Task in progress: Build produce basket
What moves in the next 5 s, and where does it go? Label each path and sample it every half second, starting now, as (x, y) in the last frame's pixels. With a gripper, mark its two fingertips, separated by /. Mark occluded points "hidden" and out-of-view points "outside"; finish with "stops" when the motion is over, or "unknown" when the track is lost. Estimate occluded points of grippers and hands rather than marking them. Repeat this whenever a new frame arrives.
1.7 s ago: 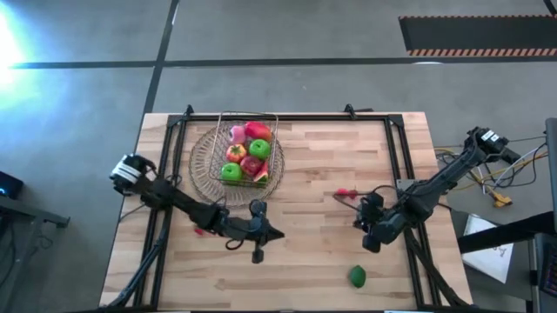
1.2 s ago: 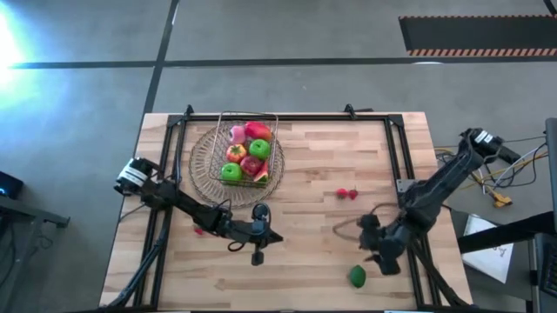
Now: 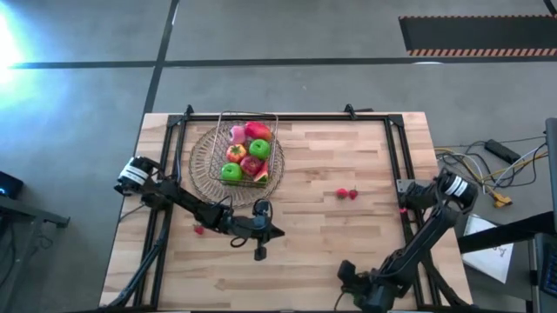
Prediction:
dark green avocado: hidden (352, 285) (348, 289) (345, 291) (345, 292) (345, 293) (343, 294) (338, 271) (308, 225) (262, 172) (243, 148)
robot's left gripper: (284, 233)/(284, 233) (284, 233)/(284, 233) (283, 233)/(283, 233) (282, 233)/(282, 234) (282, 233)/(282, 234) (282, 234)/(282, 234) (281, 233)/(281, 234) (276, 239)/(276, 239) (250, 237)/(250, 237) (248, 231)/(248, 232) (248, 230)/(248, 231)
robot's right gripper: (361, 299)/(345, 287) (360, 291)/(344, 278) (356, 291)/(348, 284) (354, 287)/(352, 285) (359, 293)/(352, 284) (355, 305)/(343, 287) (349, 307)/(339, 291) (345, 293)/(339, 283) (308, 220)/(307, 209) (262, 164)/(262, 154) (238, 145)/(240, 134)

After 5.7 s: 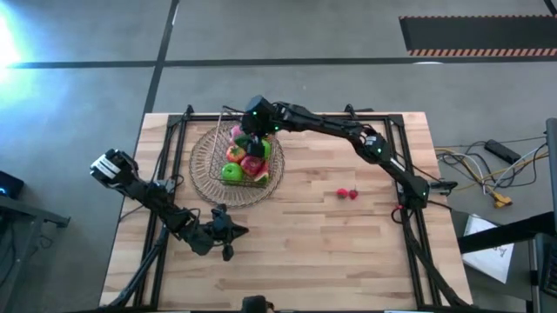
red strawberry: hidden hidden hidden hidden (199, 230) (199, 230) (199, 230) (199, 232) (199, 233) (215, 216) (236, 174)
robot's left gripper: (248, 231)/(248, 231) (249, 222)/(249, 222) (253, 232)/(253, 232) (219, 231)/(219, 231) (194, 224)/(194, 224) (189, 220)/(196, 221) (196, 224)/(202, 224) (198, 226)/(200, 226) (200, 227)/(200, 227) (211, 218)/(211, 218) (236, 164)/(236, 164)
robot's right gripper: (245, 141)/(247, 125) (277, 156)/(277, 143) (301, 197)/(302, 185) (307, 221)/(308, 209) (304, 225)/(305, 213) stops

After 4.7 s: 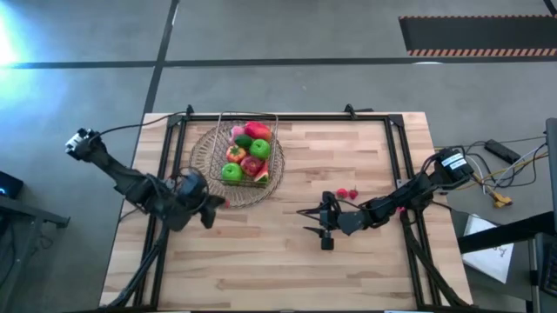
red strawberry: (225, 203) (243, 154) hidden hidden hidden hidden hidden (232, 141) stops
red strawberry: (342, 193) (342, 193) (342, 193) (342, 193) (342, 193) (342, 193) (342, 193) (341, 194) (335, 201) (323, 202) (290, 178)
robot's left gripper: (224, 200)/(224, 200) (238, 154)/(238, 154) (241, 156)/(241, 156) (241, 155)/(243, 156) (239, 147)/(244, 152) (256, 185)/(259, 192) (270, 229)/(270, 237) (276, 236)/(276, 244) (276, 236)/(276, 244) (260, 244)/(261, 252) (246, 236)/(248, 243)
robot's right gripper: (303, 226)/(303, 214) (301, 226)/(302, 214) (302, 226)/(303, 214) (302, 226)/(303, 214) (302, 227)/(303, 215) (331, 212)/(333, 200) (343, 217)/(343, 206) (338, 209)/(339, 203) (338, 204)/(338, 204) (325, 207)/(325, 207) (282, 189)/(282, 189)

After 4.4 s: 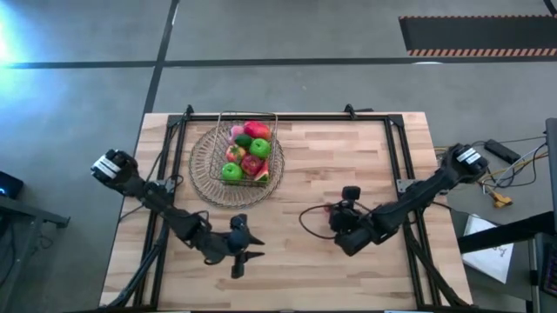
red strawberry: (330, 207) (296, 183) (263, 159) (248, 151) stops
robot's left gripper: (265, 245)/(265, 253) (247, 238)/(249, 245) (247, 231)/(249, 238) (247, 230)/(250, 237) (247, 229)/(250, 236) (248, 230)/(250, 236) (248, 227)/(251, 234) stops
robot's right gripper: (329, 208)/(329, 208) (291, 198)/(291, 198) (260, 150)/(260, 150) (248, 142)/(248, 142) (250, 144)/(250, 141) (273, 143)/(274, 136) (331, 164)/(332, 161) (340, 176)/(341, 173) (345, 184)/(349, 180) (350, 184)/(358, 179) (350, 186)/(353, 184)

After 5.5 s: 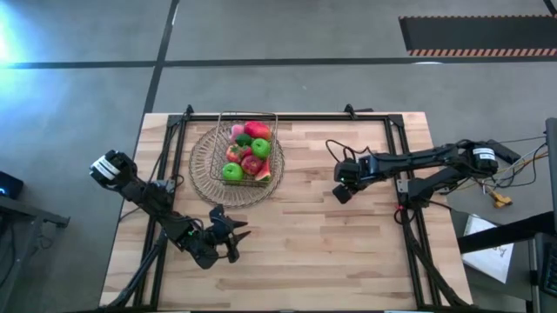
dark red strawberry: hidden (291, 171) hidden hidden hidden (252, 142) stops
robot's left gripper: (248, 225)/(251, 231) (248, 224)/(251, 231) (248, 224)/(251, 231) (248, 224)/(251, 231) (248, 224)/(250, 231) (248, 224)/(251, 231) (248, 222)/(251, 228) (250, 216)/(253, 222) (253, 212)/(257, 217) (266, 201)/(269, 207) (248, 185)/(248, 187)
robot's right gripper: (348, 185)/(348, 185) (295, 163)/(295, 163) (267, 137)/(267, 137) (256, 126)/(256, 126) (253, 128)/(253, 127) (261, 129)/(263, 123) (292, 169)/(292, 164) (334, 208)/(334, 206) (347, 205)/(347, 205) (347, 203)/(347, 203) (346, 199)/(346, 199)

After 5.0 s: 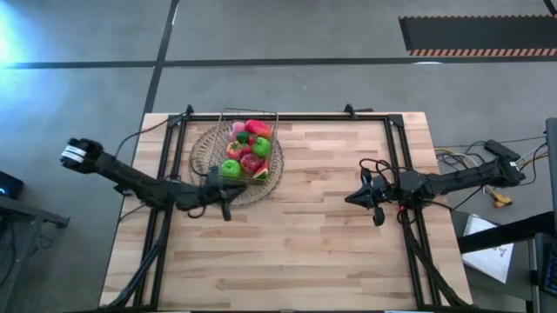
robot's left gripper: (248, 185)/(248, 187) (230, 180)/(230, 180) (230, 176)/(230, 176) (225, 182)/(225, 182) stops

